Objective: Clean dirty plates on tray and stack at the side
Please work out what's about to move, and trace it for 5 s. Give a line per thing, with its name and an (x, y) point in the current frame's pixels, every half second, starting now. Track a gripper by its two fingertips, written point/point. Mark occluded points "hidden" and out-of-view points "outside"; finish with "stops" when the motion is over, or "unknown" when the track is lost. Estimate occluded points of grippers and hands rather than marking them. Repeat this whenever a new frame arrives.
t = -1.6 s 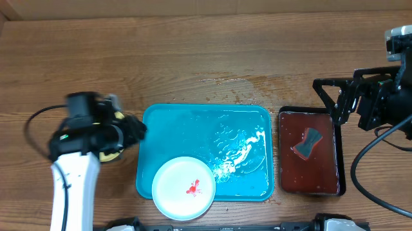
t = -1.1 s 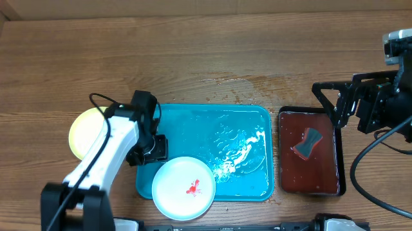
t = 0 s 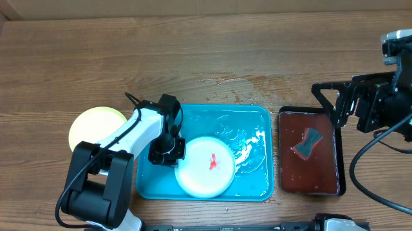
pale blue plate: (205, 167) (204, 163) (203, 159) (202, 155) (204, 151) (207, 141) (208, 139) (208, 139) (208, 141) (207, 145) (207, 150)
red and dark green sponge: (307, 143) (307, 143) (307, 143) (307, 143) (307, 143) (307, 143) (307, 144) (306, 145) (304, 147) (300, 150) (295, 154)
robot's left gripper: (176, 167)/(176, 167) (167, 162)/(180, 160) (173, 161)/(175, 161) (171, 161)/(178, 159) (176, 156)/(176, 155) (180, 142)/(180, 142) stops
robot's right gripper: (314, 91)/(352, 81) (327, 85)/(367, 94) (306, 118)/(338, 136) (292, 136)/(317, 153) (295, 132)/(320, 151) (312, 145)/(321, 153) (306, 140)/(322, 156) (311, 144)/(313, 146) (310, 140)/(311, 140) (308, 143)/(308, 143) (298, 151)/(298, 151)

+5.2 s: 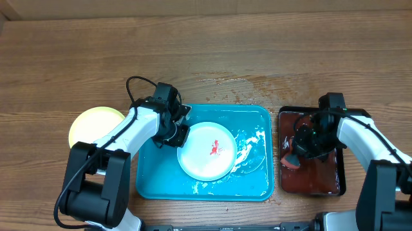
pale blue plate: (207, 151) (207, 151) (207, 150) (211, 150) (220, 148) (220, 148) (218, 148) (217, 148) (218, 151) stops
red and dark green sponge: (294, 156) (316, 133) (339, 111) (311, 123) (251, 132) (236, 142) (229, 150) (223, 159) (226, 156) (229, 152) (222, 159)
robot's left gripper: (182, 142)/(182, 142) (182, 142)/(182, 142) (182, 142)/(182, 142) (185, 142)/(185, 142) (195, 141)/(195, 141) (195, 142)/(195, 142) (189, 145)/(189, 145) (190, 146)/(190, 146) (193, 148)/(193, 148) stops
robot's right gripper: (296, 154)/(296, 154) (320, 129)/(320, 129) (347, 105)/(347, 105) (318, 141)/(318, 141) (253, 131)/(253, 131) (233, 153)/(233, 153) (246, 144)/(246, 144) (223, 153)/(223, 153) (227, 141)/(227, 141) (237, 144)/(237, 144) (216, 160)/(216, 160)

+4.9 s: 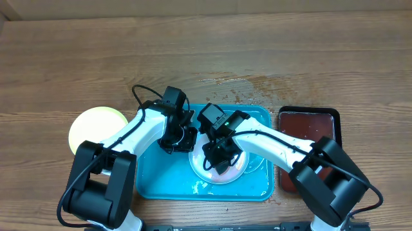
red and dark green sponge: (220, 163) (228, 145) (227, 146) (219, 159) (211, 141) (236, 147) (232, 161) (215, 167) (213, 153) (227, 146) (236, 150)
robot's right gripper: (217, 161)/(217, 161) (225, 131)/(225, 131) (244, 145)/(244, 145) (219, 158)/(219, 158) (214, 139)/(214, 139) (245, 144)/(245, 144) (228, 163)/(228, 163) (209, 163)/(209, 163) (213, 143)/(213, 143) (243, 140)/(244, 140) (242, 149)/(242, 149)

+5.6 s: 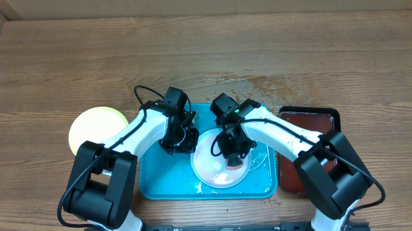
pale blue plate: (221, 158) (221, 156) (221, 156) (221, 156) (221, 156) (222, 156) (222, 154) (226, 148) (240, 139) (261, 127) (275, 119)
red and dark green sponge: (234, 159) (234, 146) (266, 124) (282, 129) (299, 134) (309, 138) stops
robot's left gripper: (194, 151)/(194, 151) (194, 151)/(194, 151) (193, 151)/(194, 151) (193, 151)/(194, 151) (193, 151)/(194, 151) (194, 151)/(194, 151) (195, 148)/(195, 148) (196, 145)/(196, 146) (209, 134)/(210, 134) (233, 114)/(233, 114) (257, 106)/(257, 106)
robot's right gripper: (233, 154)/(234, 154) (234, 139)/(234, 139) (276, 115)/(276, 115) (327, 116)/(327, 116) (318, 131)/(318, 131) (306, 132)/(326, 143) (308, 107)/(338, 125) (319, 42)/(352, 61) (329, 43)/(369, 52) (328, 82)/(375, 75) (329, 114)/(375, 95)

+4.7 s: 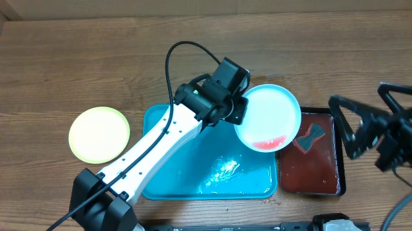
pale blue plate: (267, 118) (280, 119) (294, 121) (304, 122) (310, 119) (311, 121) (313, 117) (319, 111) (318, 114) (308, 123) (303, 125)
robot's left gripper: (238, 108)/(238, 108) (262, 108)/(262, 108) (272, 105)/(272, 105) (280, 106)/(280, 106) (298, 106)/(298, 106) (307, 106)/(307, 106) (308, 102)/(308, 102) (316, 120)/(316, 120) (303, 111)/(303, 111) stops
robot's right gripper: (331, 100)/(379, 87) (325, 131)/(370, 103) (321, 163)/(363, 118) (317, 172)/(356, 121) (316, 174)/(355, 122) (316, 175)/(355, 122) (316, 175)/(355, 122) (316, 175)/(355, 122) (316, 175)/(355, 122) (316, 175)/(354, 122) (319, 154)/(362, 114)

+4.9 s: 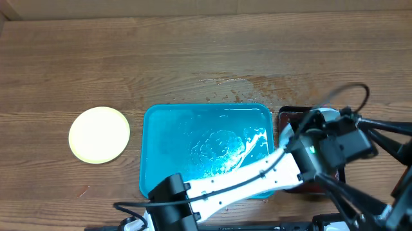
pale blue plate: (310, 133) (275, 94) (209, 69) (161, 96) (114, 123) (84, 139) (100, 131) (100, 132) stops
robot's left gripper: (307, 113)/(307, 113) (244, 75)/(245, 75) (180, 66)/(180, 66) (136, 103)/(136, 103) (90, 148)/(90, 148) (71, 166)/(71, 166) (85, 154)/(85, 154) (83, 161)/(83, 161) (76, 164)/(78, 158) (79, 153)/(86, 138) (87, 105)/(107, 94)
robot's right gripper: (317, 166)/(357, 118) (332, 109)/(379, 97) (319, 97)/(363, 102) (296, 108)/(334, 118) (291, 107)/(328, 118) (291, 107)/(328, 118) (291, 107)/(328, 118) (291, 107)/(328, 118) (291, 107)/(328, 118) (291, 106)/(328, 117) (298, 86)/(337, 88)

